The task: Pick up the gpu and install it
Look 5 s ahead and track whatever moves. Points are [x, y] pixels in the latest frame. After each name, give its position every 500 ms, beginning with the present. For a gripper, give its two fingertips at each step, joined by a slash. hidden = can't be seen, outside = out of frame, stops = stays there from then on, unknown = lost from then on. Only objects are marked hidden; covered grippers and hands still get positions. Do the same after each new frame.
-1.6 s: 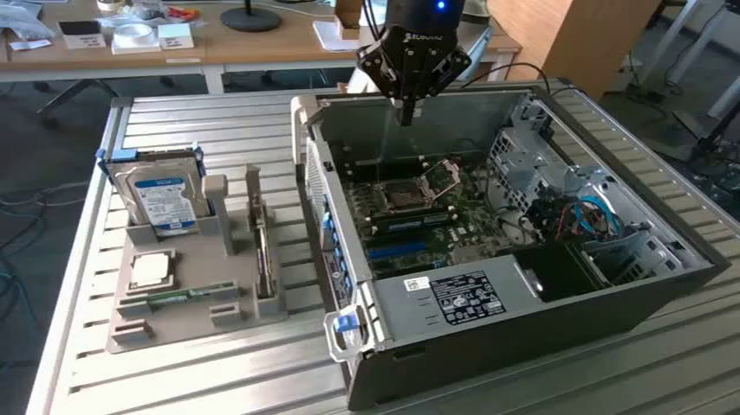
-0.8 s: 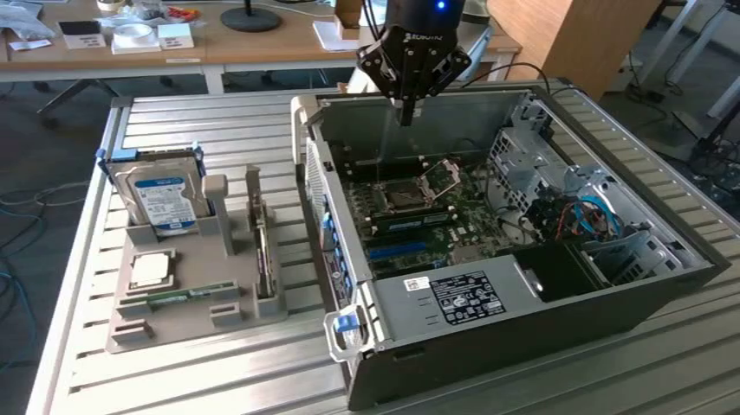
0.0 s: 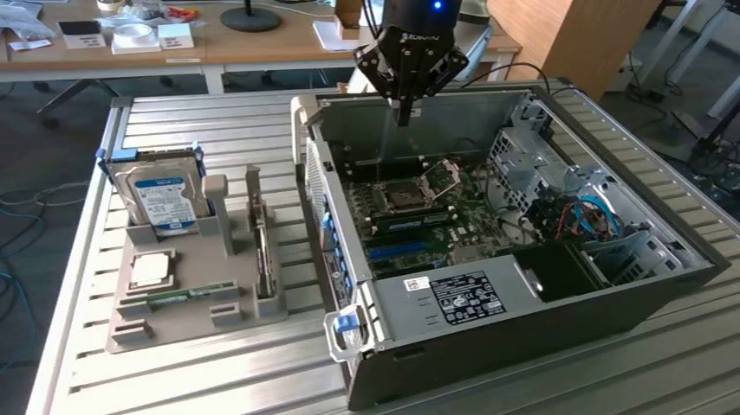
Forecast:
gripper: [398, 123]/[398, 123] [391, 124]/[390, 124] [383, 125]/[382, 125] [378, 126]/[378, 126] [374, 126]/[373, 126] [369, 127]/[368, 127] [365, 127]/[365, 127] [362, 128]/[362, 128] [360, 128]/[359, 128] [357, 128]/[356, 128] [351, 129]/[351, 129]

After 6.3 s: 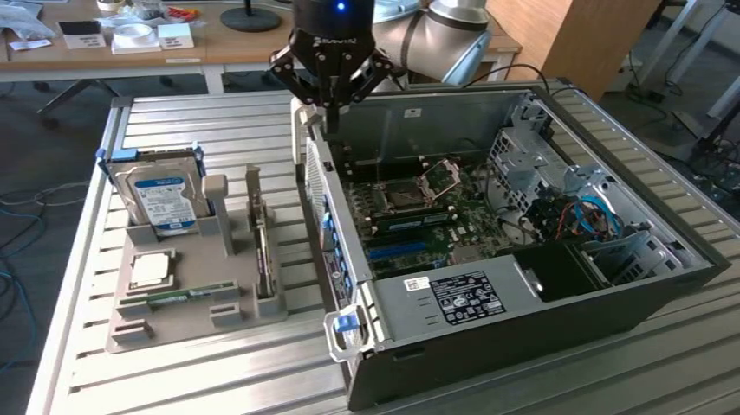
gripper: [329, 131]/[329, 131] [318, 133]/[318, 133] [309, 134]/[308, 134] [301, 135]/[300, 135] [293, 136]/[292, 136] [287, 137]/[286, 137] [281, 137]/[281, 137] [274, 138]/[274, 138] [267, 139]/[267, 139] [263, 140]/[263, 140] [259, 141]/[258, 141]

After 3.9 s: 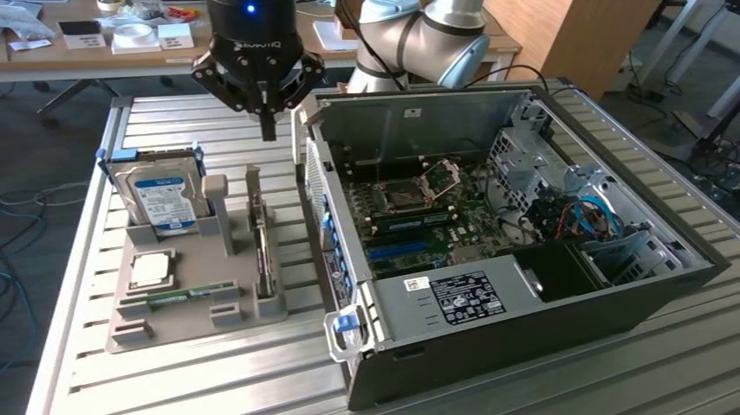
gripper: [269, 139]/[268, 139] [264, 140]/[264, 140] [259, 140]/[259, 140] [258, 141]/[258, 141] [258, 141]/[258, 141] [258, 141]/[257, 141] [256, 145]/[256, 145] [257, 152]/[256, 152] [255, 154]/[255, 154] [252, 155]/[251, 155] [249, 157]/[249, 157]

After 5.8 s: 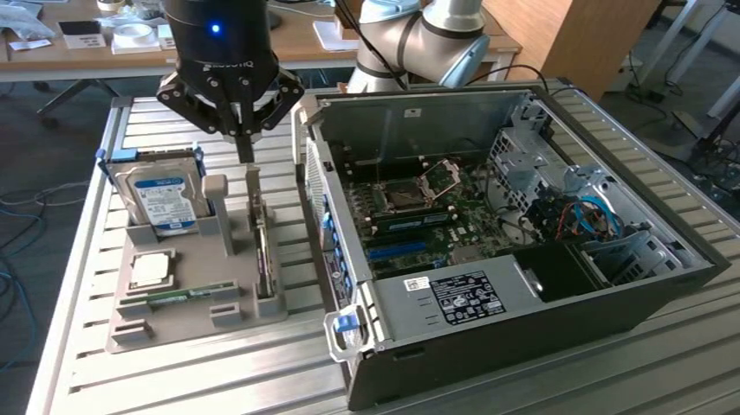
gripper: [248, 161]/[247, 161] [248, 161]/[247, 161] [248, 164]/[248, 164] [248, 167]/[248, 167] [243, 168]/[242, 168] [238, 169]/[238, 169] stops

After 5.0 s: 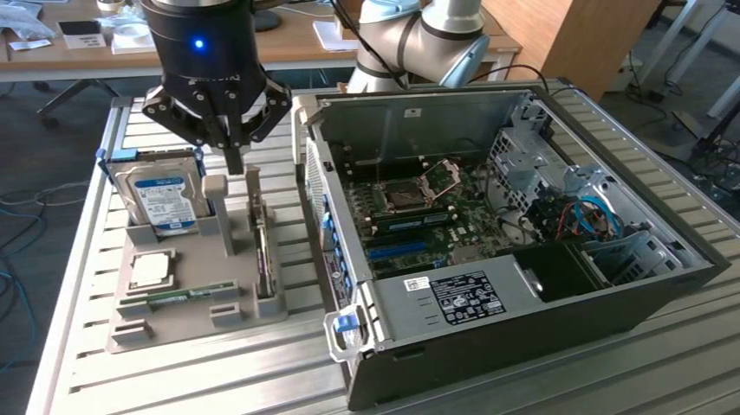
gripper: [238, 173]/[237, 173] [238, 174]/[237, 175] [238, 176]/[237, 176] [238, 177]/[237, 177] [238, 177]/[237, 177] [238, 177]/[237, 177] [240, 177]/[235, 177] [250, 176]/[225, 178] [253, 176]/[222, 178] [253, 177]/[222, 180] [254, 182]/[223, 185]

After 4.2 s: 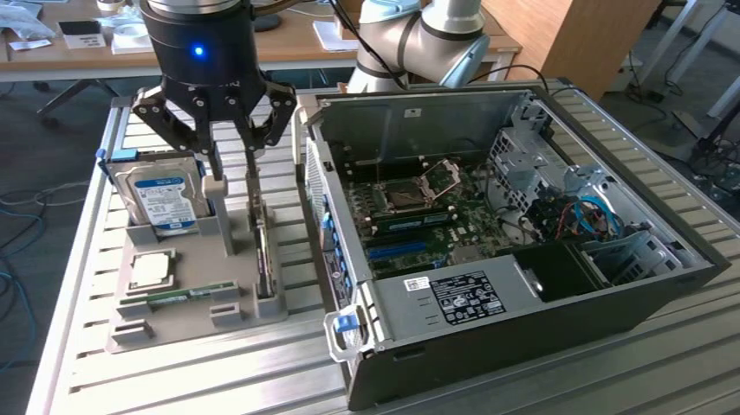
gripper: [253, 176]/[222, 178] [253, 179]/[223, 182] [254, 185]/[224, 187] [255, 190]/[225, 193] [256, 194]/[226, 196] [256, 198]/[227, 201] stops

